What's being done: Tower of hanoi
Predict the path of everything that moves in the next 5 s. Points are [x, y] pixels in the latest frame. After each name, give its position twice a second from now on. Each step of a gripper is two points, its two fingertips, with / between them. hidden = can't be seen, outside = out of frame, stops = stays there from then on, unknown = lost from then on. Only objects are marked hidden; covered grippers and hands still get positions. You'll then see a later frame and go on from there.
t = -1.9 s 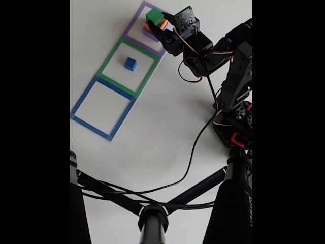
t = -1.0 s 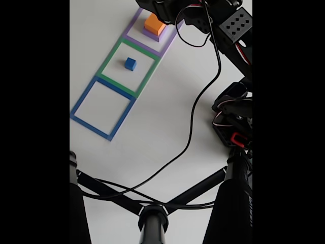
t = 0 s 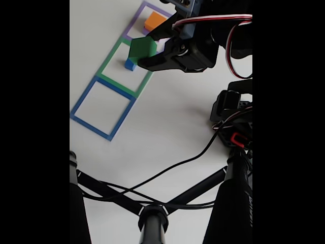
green cube: [143, 50] [120, 87] [116, 102] [110, 102] [104, 104] stops
black robot gripper: [147, 37]/[138, 63] [122, 76]/[117, 97] [117, 93]/[113, 110] [112, 94]/[108, 110] [106, 96]/[102, 112] [105, 98]/[101, 115] [104, 91]/[99, 113] [103, 74]/[97, 97] [134, 41]/[131, 48] [181, 24]/[174, 34] [173, 34]/[156, 53]

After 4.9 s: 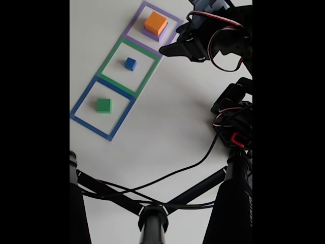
small blue cube: [131, 64] [131, 64] [131, 64] [131, 64] [131, 64] [131, 64] [131, 64] [131, 64] [133, 65] [130, 50] [127, 35]
black robot gripper: [176, 30]/[159, 50] [160, 46]/[144, 66] [150, 50]/[136, 70] [141, 51]/[127, 71] [138, 52]/[125, 73] [134, 52]/[121, 72] [134, 56]/[122, 75] [131, 57]/[123, 69] [133, 58]/[126, 68] [131, 43]/[123, 55] [129, 28]/[120, 42]

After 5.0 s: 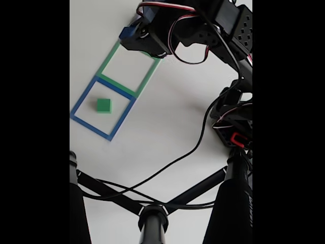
small blue cube: [127, 35] [137, 60] [120, 85] [103, 97] [97, 99] [100, 100] [100, 101] stops
black robot gripper: [129, 28]/[120, 42] [137, 51]/[130, 70] [120, 76]/[114, 94] [101, 89]/[97, 104] [93, 92]/[91, 105] [97, 93]/[95, 106] [97, 94]/[95, 108] [98, 95]/[95, 108] [99, 95]/[96, 110] [94, 90]/[90, 113] [86, 75]/[82, 100]

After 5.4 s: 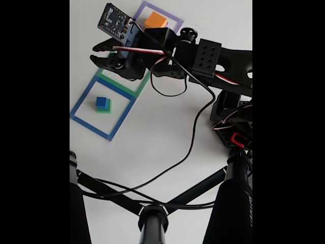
black robot gripper: [93, 49]/[90, 57] [156, 5]/[150, 11] [188, 0]/[175, 0] [203, 0]/[181, 4] [188, 3]/[157, 21] [184, 8]/[153, 29] [181, 14]/[150, 36] [176, 15]/[147, 36] [171, 14]/[144, 34] [167, 14]/[141, 32] [164, 16]/[141, 32]

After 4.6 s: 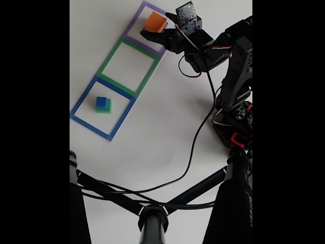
orange cube: [155, 23] [155, 23] [154, 23] [151, 23] [145, 17] [146, 15] [153, 34] [143, 50] [138, 63] [133, 66] [131, 67]
black robot gripper: [166, 14]/[141, 32] [163, 16]/[141, 32] [161, 17]/[143, 29] [158, 17]/[141, 28] [152, 10]/[135, 23] [154, 4]/[135, 24] [161, 20]/[144, 44] [149, 39]/[135, 60] [142, 53]/[130, 71] [136, 57]/[125, 74] [134, 55]/[122, 75]

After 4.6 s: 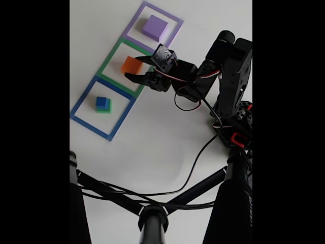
black robot gripper: [135, 58]/[124, 74] [134, 54]/[122, 75] [133, 51]/[119, 76] [134, 50]/[120, 77] [146, 56]/[137, 74] [158, 62]/[155, 72] [150, 68]/[147, 84] [137, 75]/[133, 99] [124, 82]/[120, 114] [113, 85]/[109, 119] [105, 88]/[102, 121]

